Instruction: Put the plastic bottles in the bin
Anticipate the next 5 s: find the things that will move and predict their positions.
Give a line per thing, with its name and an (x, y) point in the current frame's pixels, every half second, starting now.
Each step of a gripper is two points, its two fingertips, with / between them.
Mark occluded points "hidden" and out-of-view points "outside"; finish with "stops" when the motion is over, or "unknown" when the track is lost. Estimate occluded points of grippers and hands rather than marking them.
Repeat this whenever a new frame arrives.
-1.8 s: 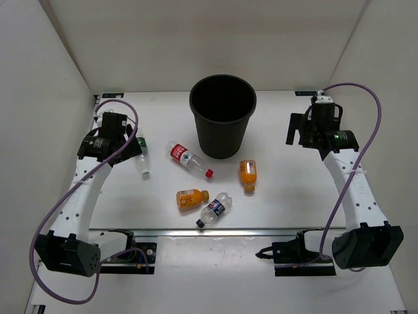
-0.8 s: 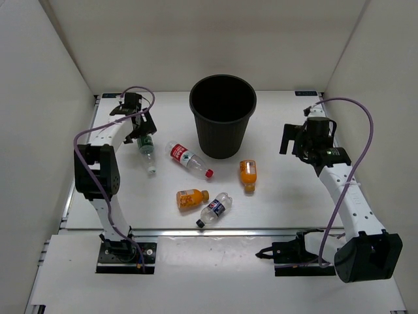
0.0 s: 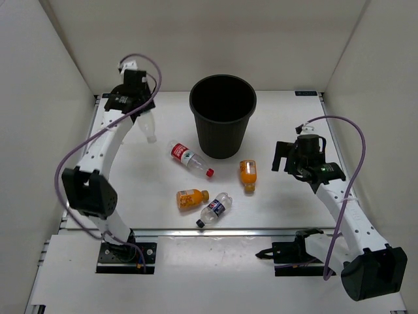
clear bottle with green label: (146, 120) (202, 78) hidden hidden hidden hidden hidden hidden hidden hidden hidden
orange juice bottle: (248, 175) (248, 175) (248, 175) (248, 175) (255, 133) (230, 109) (213, 114) (210, 118) stops
orange juice bottle: (191, 198) (191, 198) (191, 198) (191, 198) (191, 198) (191, 198) (191, 198) (187, 199) (181, 184) (211, 108) (224, 102)
robot's left gripper: (135, 108)/(148, 104) (189, 47)/(206, 43) (191, 64)/(216, 62) (142, 158)/(164, 153) (141, 174)/(163, 172) (157, 177)/(178, 179) (180, 180)/(198, 188) (181, 192)/(197, 202) (173, 190)/(188, 199) (194, 85)/(214, 90) (213, 94)/(236, 99)
robot's right gripper: (275, 163)/(300, 166) (264, 170)/(288, 171) (247, 171)/(270, 169) (241, 175)/(257, 174) (246, 149)/(262, 147) (224, 75)/(245, 71) (241, 102)/(266, 95) (269, 143)/(292, 142) (267, 162)/(289, 164) (256, 185)/(276, 189) (232, 203)/(252, 202)

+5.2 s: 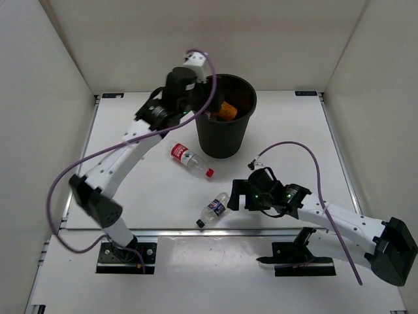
orange juice bottle: (225, 111) (220, 112) (217, 114) stops
clear bottle with blue label: (215, 209) (215, 209) (213, 200) (218, 162) (233, 90) (224, 110) (225, 107) stops
clear bottle with red label: (189, 159) (189, 159) (189, 159) (189, 159) (189, 159) (189, 159) (189, 159) (176, 155) (180, 89) (208, 97) (212, 118)
robot's left gripper: (198, 95)/(222, 98) (131, 165)/(154, 161) (126, 178)/(150, 173) (131, 175)/(154, 170) (134, 179)/(156, 171) (151, 169)/(170, 160) (170, 159)/(188, 149) (165, 153)/(176, 147) (158, 51)/(175, 41) (197, 76)/(220, 71) (95, 111)/(118, 96)
robot's right gripper: (228, 205)/(250, 205) (213, 200)/(236, 201) (209, 200)/(224, 202) (200, 140)/(215, 138) (232, 73)/(254, 71) (260, 85)/(290, 83) (301, 157)/(326, 167) (298, 155)/(323, 164) (300, 156)/(326, 166) (303, 158)/(328, 169) (297, 161)/(321, 171)

